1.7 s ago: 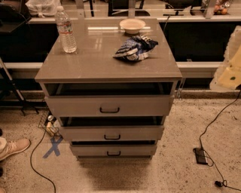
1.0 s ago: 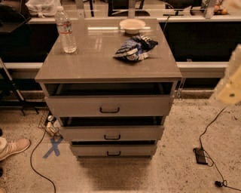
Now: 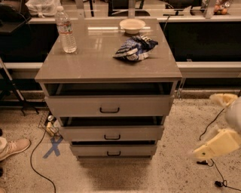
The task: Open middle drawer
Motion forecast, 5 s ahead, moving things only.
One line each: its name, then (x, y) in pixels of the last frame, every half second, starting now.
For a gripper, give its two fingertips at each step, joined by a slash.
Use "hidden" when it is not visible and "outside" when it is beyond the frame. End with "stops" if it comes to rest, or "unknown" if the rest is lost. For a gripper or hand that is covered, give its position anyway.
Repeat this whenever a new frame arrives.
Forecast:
robot gripper with yellow fingers: (210, 97)/(189, 155) (202, 102)/(182, 157) (193, 107)/(175, 159) (170, 123)/(158, 168) (162, 128)/(152, 168) (156, 127)/(147, 166) (148, 124)/(142, 163) (141, 122)/(137, 159) (139, 121)/(137, 157) (138, 120)/(138, 156) (138, 118)/(140, 153)

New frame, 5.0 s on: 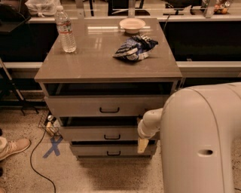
gray drawer with black handle: (112, 128) (112, 128) (112, 129) (112, 131) (111, 134) stops
robot gripper with yellow fingers: (138, 118)/(140, 153) (139, 121)/(140, 149) (141, 125)/(140, 143) (142, 130)/(141, 141) (143, 135)/(142, 145) (143, 135)/(142, 146) (143, 136)/(142, 147) (143, 137)/(142, 147) (143, 137)/(142, 148) (143, 136)/(142, 150) (143, 130)/(144, 160)

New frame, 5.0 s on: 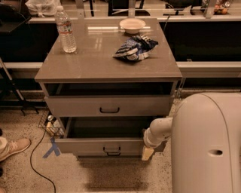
gray drawer with black handle: (111, 135) (111, 135) (111, 135) (111, 137) (111, 144) stops
robot gripper with yellow fingers: (143, 130)/(144, 160) (140, 131)/(144, 166) (139, 135)/(143, 167) (139, 141)/(140, 160) (140, 154)/(142, 165) (142, 155)/(143, 167) (142, 155)/(143, 167) (142, 155)/(143, 167) (142, 155)/(143, 167) (142, 156)/(143, 167) (143, 156)/(146, 175)

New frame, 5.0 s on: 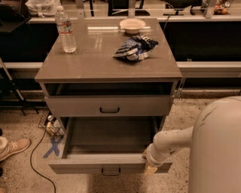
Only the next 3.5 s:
gray drawer with black handle: (111, 146) (111, 146) (111, 146) (111, 147) (111, 150) (111, 152) stops
robot gripper with yellow fingers: (143, 156)/(146, 175) (143, 149)/(149, 185) (143, 149)/(149, 188) (143, 156)/(148, 185) (143, 165)/(145, 177) (143, 164)/(147, 186) (143, 151)/(151, 191) (146, 149)/(153, 191)

